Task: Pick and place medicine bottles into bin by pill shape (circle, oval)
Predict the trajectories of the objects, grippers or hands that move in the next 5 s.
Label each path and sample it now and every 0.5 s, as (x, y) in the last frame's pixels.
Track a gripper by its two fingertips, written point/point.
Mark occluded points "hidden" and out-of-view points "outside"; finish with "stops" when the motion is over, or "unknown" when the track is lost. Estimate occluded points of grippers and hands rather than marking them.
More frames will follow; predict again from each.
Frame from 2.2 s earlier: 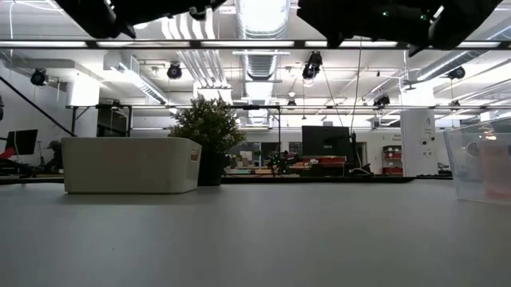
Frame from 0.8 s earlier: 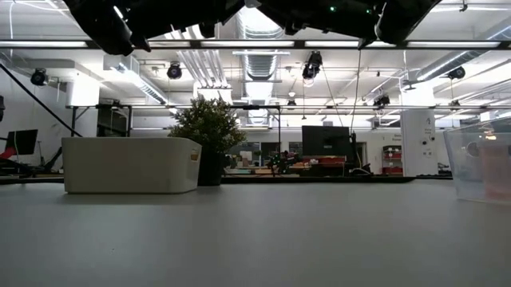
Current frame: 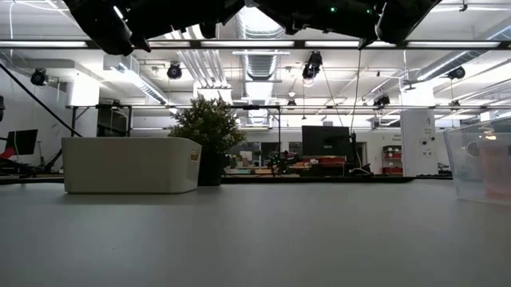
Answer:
clear medicine bottle: (252, 2) (251, 5) (267, 5) (260, 55) (252, 51) (252, 51) (241, 37) (231, 22) (191, 17) (178, 15) (178, 16)
robot's left gripper: outside (251, 2)/outside (237, 9)/outside (243, 43)/(243, 19) (251, 65)/(253, 45) (255, 58)/(255, 46) (255, 56)/(255, 46) (245, 38)/(245, 28) (192, 24)/(191, 20) (180, 15)/(179, 12) (181, 21)/(181, 18)
robot's right gripper: outside/(255, 1) (255, 3)/(255, 6) (270, 7)/(270, 6) (269, 56)/(265, 43) (261, 48)/(257, 35) (260, 46)/(256, 34) (261, 48)/(255, 31) (265, 27)/(262, 2) outside/(255, 6) outside/(202, 8) outside/(187, 5)

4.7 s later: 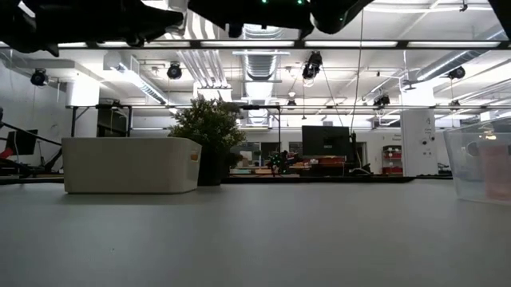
clear medicine bottle: (177, 14) (179, 17) (179, 19) (175, 34) (167, 78) (141, 141) hidden hidden hidden hidden hidden
robot's left gripper: (180, 20)/(180, 17) (182, 25)/(182, 23) (186, 27)/(186, 23) (175, 34)/(175, 30) (154, 34)/(157, 32) (143, 26)/(146, 22) (135, 26)/(138, 21) stops
robot's right gripper: outside/(194, 4) outside/(186, 6) (182, 1)/(186, 7) (182, 9)/(186, 15) (171, 58)/(176, 64) (141, 121)/(149, 125) (142, 138)/(151, 141) (141, 137)/(150, 139) (141, 140)/(153, 142) (142, 132)/(153, 135) (196, 72)/(199, 75)

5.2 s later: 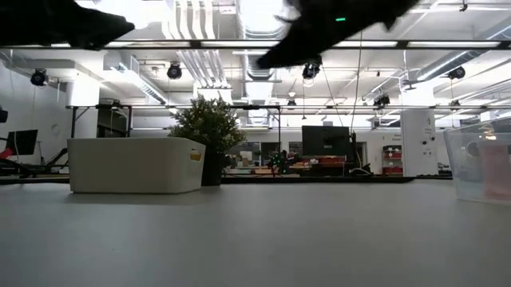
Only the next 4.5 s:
robot's left gripper: (138, 33)/(131, 28) (134, 45)/(120, 37) (137, 47)/(123, 40) stops
robot's right gripper: (257, 65)/(257, 67) (367, 29)/(362, 32) (405, 26)/(400, 30) (405, 82)/(398, 84) (403, 85)/(397, 86) (401, 91)/(396, 92) stops

